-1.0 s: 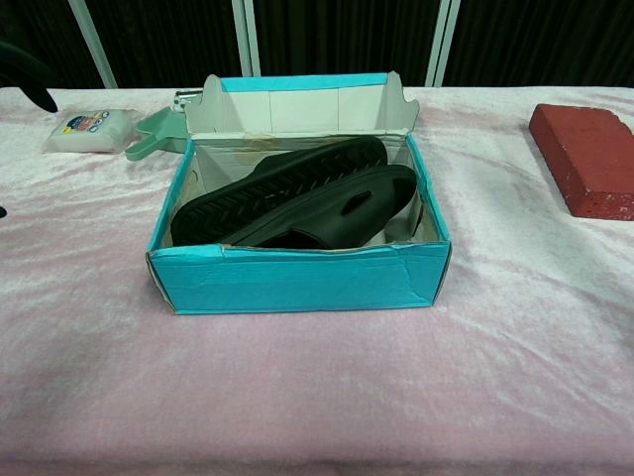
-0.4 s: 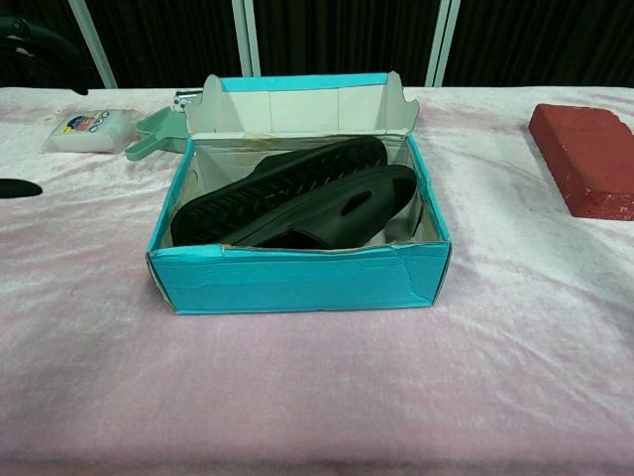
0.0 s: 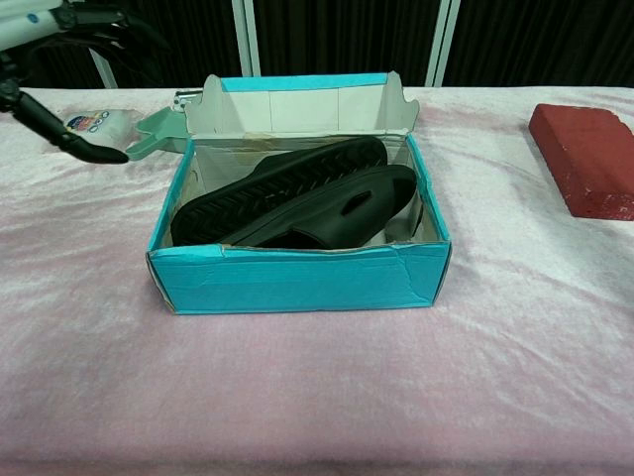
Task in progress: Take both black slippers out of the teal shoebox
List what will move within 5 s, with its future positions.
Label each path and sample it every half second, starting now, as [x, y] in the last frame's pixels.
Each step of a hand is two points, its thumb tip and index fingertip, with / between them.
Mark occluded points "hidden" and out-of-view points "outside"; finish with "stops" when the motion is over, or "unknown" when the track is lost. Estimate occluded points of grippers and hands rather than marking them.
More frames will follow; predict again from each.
black slipper: [278, 192] [278, 192] [278, 192] [279, 191] [274, 180] [295, 127] [158, 70] [68, 153] [70, 173] [68, 162] [67, 160]
left robot hand: [127, 159]/[166, 48] [250, 177]/[278, 84] [288, 195]/[305, 109] [282, 202]/[299, 124] [267, 188]/[296, 128] [293, 115]/[302, 65] [133, 31]/[157, 19] [1, 144]/[54, 101] [5, 174]/[64, 123] outside outside
right robot hand: outside outside outside outside outside outside outside outside [560, 182]/[529, 66] [403, 160]/[332, 36] [373, 205]/[312, 114]

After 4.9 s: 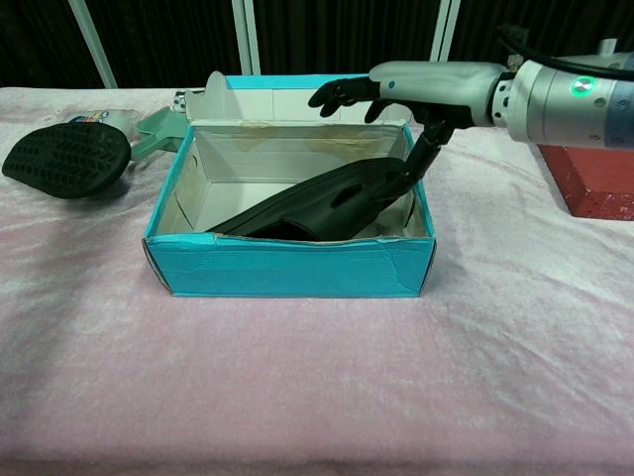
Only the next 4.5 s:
black slipper: [312, 206] [312, 206] [300, 200] [297, 144] [390, 50] [542, 71] [585, 122] [589, 159] [555, 281] [557, 291]
teal shoebox: [293, 192] [293, 192] [300, 199] [302, 204] stops
right robot hand: [371, 199]/[310, 104] [381, 229]/[320, 152] [366, 212]/[324, 151] [373, 156]/[348, 98] [479, 65]/[462, 9] outside outside outside outside outside

